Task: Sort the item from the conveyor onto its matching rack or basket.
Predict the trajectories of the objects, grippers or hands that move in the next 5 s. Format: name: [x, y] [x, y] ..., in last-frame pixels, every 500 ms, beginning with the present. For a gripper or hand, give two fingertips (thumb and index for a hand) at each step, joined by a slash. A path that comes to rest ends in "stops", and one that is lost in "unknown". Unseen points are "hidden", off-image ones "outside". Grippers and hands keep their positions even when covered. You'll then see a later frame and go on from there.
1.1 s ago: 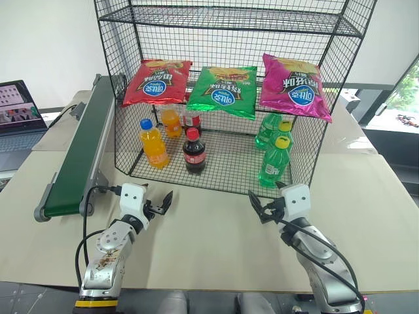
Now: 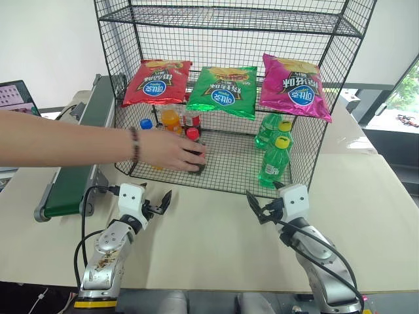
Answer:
cola bottle with red cap: [194, 152] [153, 125] [98, 63] [92, 73] [86, 84] [78, 101] [67, 121] [56, 144] [47, 166] [78, 170] [175, 155]
left gripper: [146, 183]/[172, 190] [146, 183]/[172, 190] [146, 183]/[172, 190] [126, 171]/[155, 177] [12, 169]/[52, 158] [19, 168]/[56, 160] [23, 166]/[58, 159] [23, 162]/[59, 156] [28, 162]/[66, 157] [67, 162]/[101, 159] [166, 149]/[192, 152]
right gripper: [246, 190]/[273, 181] [246, 190]/[273, 181] [245, 190]/[273, 181] [236, 184]/[259, 169] [182, 177]/[191, 144] [177, 178]/[183, 142] [175, 178]/[180, 141] [173, 179]/[179, 140] [177, 181]/[183, 143] [196, 185]/[208, 154] [215, 180]/[238, 161]
human hand: [186, 139]/[208, 150] [145, 107]/[170, 115] [94, 51]/[107, 52] [41, 63]/[46, 56] outside outside outside outside outside outside outside

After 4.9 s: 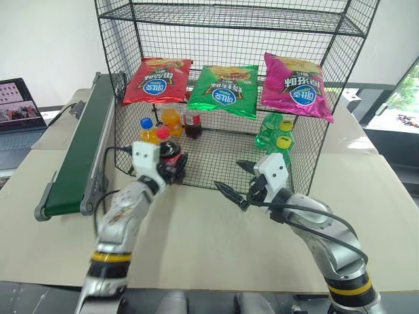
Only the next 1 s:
cola bottle with red cap: [170, 156] [197, 150] [195, 152]
left gripper: [160, 150]/[187, 153] [187, 145]/[212, 148] [181, 151]/[204, 164]
right gripper: [214, 181]/[236, 162] [219, 173]/[245, 158] [219, 174]/[245, 160]

